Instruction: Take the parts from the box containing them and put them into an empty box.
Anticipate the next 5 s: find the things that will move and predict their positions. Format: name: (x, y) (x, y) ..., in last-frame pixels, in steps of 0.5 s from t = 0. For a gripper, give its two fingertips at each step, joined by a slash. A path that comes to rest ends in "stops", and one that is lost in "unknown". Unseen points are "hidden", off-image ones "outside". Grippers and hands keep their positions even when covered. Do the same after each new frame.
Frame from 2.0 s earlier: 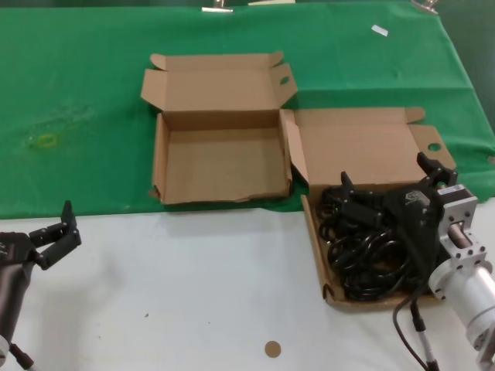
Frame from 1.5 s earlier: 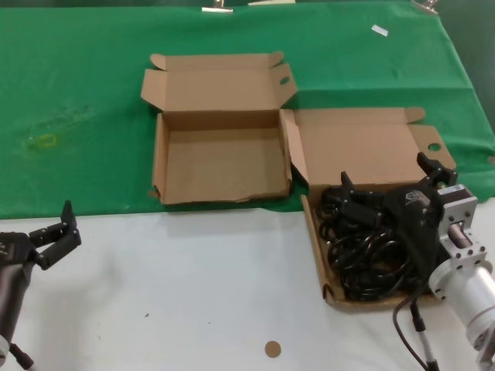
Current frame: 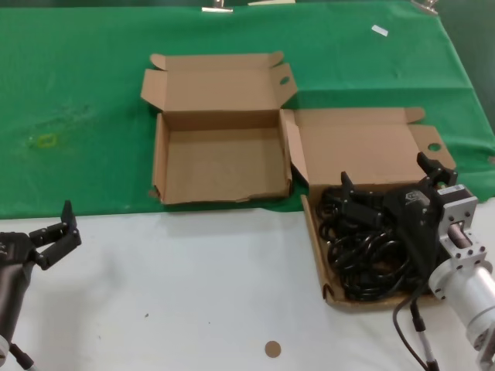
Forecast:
robot's left gripper: outside/(70, 201) outside/(70, 201) outside/(70, 201) outside/(69, 201) outside/(63, 198) (6, 196)/(51, 194) (22, 193)/(37, 192) (27, 192)/(33, 192) stops
robot's right gripper: (347, 177)/(420, 159) (347, 177)/(420, 159) (347, 177)/(420, 159) (347, 177)/(420, 159) (347, 182)/(420, 161) (356, 193)/(424, 155) (364, 231)/(411, 168) (390, 259)/(418, 187) (415, 261)/(435, 186) (402, 263)/(416, 188) (389, 262)/(398, 198)

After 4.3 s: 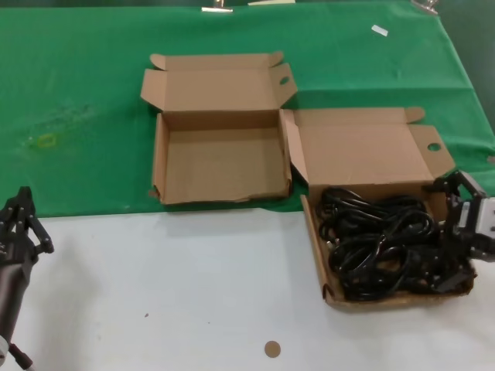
bundled black power cord: (384, 244) (384, 244) (383, 244) (381, 243) (380, 236) (373, 212) (335, 179) (278, 147) (234, 130) (223, 134) (213, 155)
robot's right gripper: (410, 264)/(426, 190) (393, 260)/(404, 190) (387, 264)/(393, 207) (384, 256)/(386, 228) (385, 246)/(386, 232) (382, 217)/(383, 204) (349, 165)/(351, 153) (285, 130)/(287, 118) (238, 127)/(240, 116) (235, 124)/(237, 112) (231, 125)/(235, 102)

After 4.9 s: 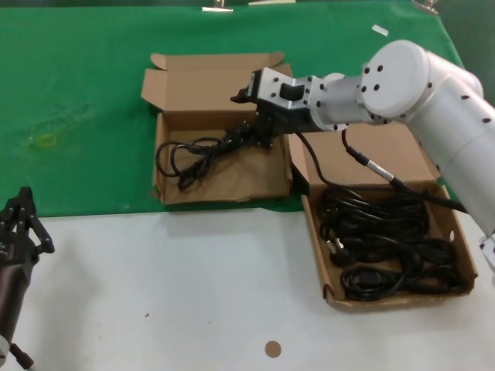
robot's left gripper: (27, 192)/(33, 192) (27, 192)/(33, 192) (19, 193)/(40, 192) (6, 197)/(52, 194) outside/(65, 199) outside/(70, 201) stops
robot's right gripper: (232, 124)/(236, 105) (227, 132)/(235, 96) (216, 151)/(241, 95) (224, 158)/(268, 102) (254, 161)/(311, 116) (301, 167)/(368, 137) (346, 175)/(419, 156) stops

